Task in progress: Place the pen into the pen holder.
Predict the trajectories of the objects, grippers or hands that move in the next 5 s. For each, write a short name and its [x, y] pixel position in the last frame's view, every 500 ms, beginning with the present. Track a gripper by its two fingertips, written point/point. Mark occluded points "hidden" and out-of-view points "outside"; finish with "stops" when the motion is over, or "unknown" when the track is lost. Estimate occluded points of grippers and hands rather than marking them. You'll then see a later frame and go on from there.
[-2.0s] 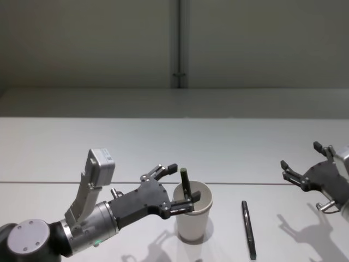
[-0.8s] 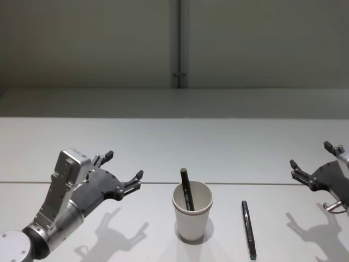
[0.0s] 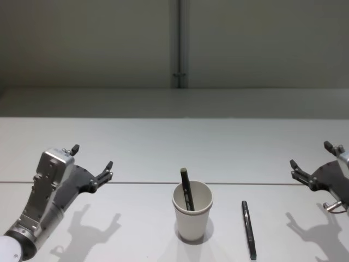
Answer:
right gripper: [292, 162]/[326, 143] [291, 166]/[325, 147] [291, 178]/[324, 158] [284, 185]/[317, 168] [275, 192]/[309, 177] [267, 199]/[301, 186] [260, 205]/[293, 193] [253, 211]/[286, 199] [249, 217]/[283, 206] [246, 225]/[281, 213] [245, 229]/[280, 218]

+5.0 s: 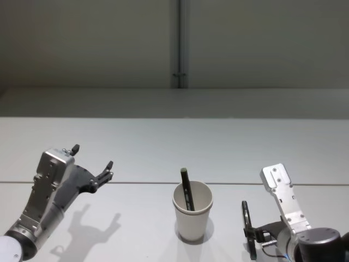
black marker pen with dark green cap: [249, 230] [249, 230] [249, 230] [249, 230] [249, 230] [249, 230] [249, 230] [251, 229] [253, 229] [251, 225] [242, 204]
right gripper: [245, 229]/[280, 218] [244, 230]/[277, 220] [242, 229]/[275, 222] [242, 231]/[273, 224] [240, 232]/[271, 225] [239, 232]/[270, 226] [240, 232]/[267, 226] [245, 232]/[262, 227] [250, 231]/[258, 228] [249, 227]/[256, 224] [239, 207]/[248, 203]

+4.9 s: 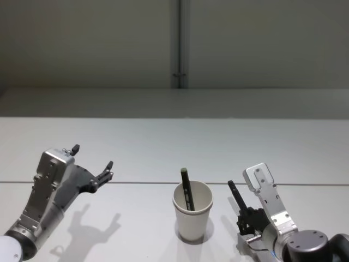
black marker pen with dark green cap: [244, 209] [233, 183] [222, 170] [210, 159] [195, 162] [188, 165] [187, 168] [186, 169] [185, 171] [183, 170] [181, 172]
right gripper: [242, 212]/[250, 208] [231, 186]/[239, 182] [220, 174]/[229, 170] [209, 165]/[217, 160] [194, 167]/[202, 162] [187, 171]/[196, 165] [186, 174]/[194, 168] [185, 175]/[194, 170] [184, 177]/[193, 171] [182, 177]/[190, 171] [179, 177]/[189, 170]

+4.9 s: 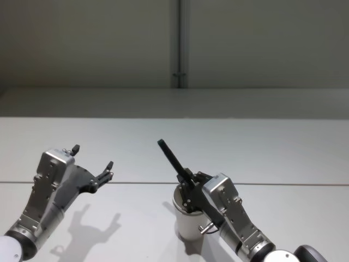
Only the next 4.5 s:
black marker pen with dark green cap: [181, 170] [183, 179] [184, 189] [185, 198] stops
right gripper: [179, 176]/[188, 170] [178, 178]/[194, 167] [176, 180]/[199, 163] [174, 181]/[205, 159] [206, 174]/[239, 156] [237, 170]/[273, 157] [250, 170]/[287, 158] [254, 168]/[291, 155] [265, 164]/[301, 149] [274, 162]/[310, 146]

